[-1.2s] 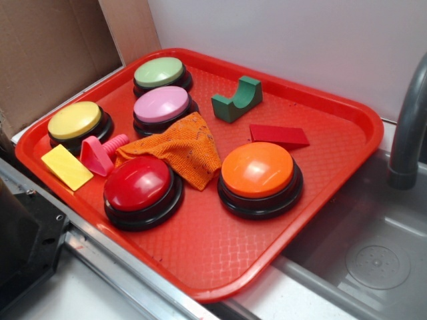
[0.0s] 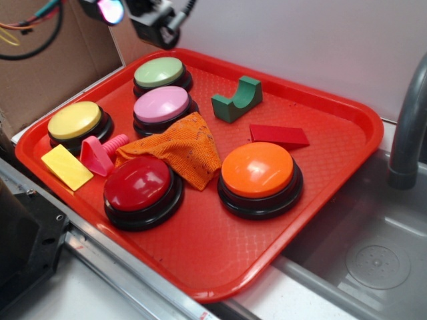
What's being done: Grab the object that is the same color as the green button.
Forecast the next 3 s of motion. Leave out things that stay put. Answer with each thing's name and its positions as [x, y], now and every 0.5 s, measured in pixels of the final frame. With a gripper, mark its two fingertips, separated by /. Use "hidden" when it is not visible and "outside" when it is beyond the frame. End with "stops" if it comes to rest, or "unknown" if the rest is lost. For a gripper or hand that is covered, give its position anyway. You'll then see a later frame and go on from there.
green arch block: [238, 101] [238, 101] [238, 101] [239, 100] [228, 93] [185, 73] [137, 47]
robot's right gripper: [119, 26]/[163, 42] [176, 66]/[219, 78] [219, 82]/[258, 94] [237, 93]/[271, 109] [245, 97]/[272, 110] [200, 67]/[230, 79] [125, 40]/[157, 52]

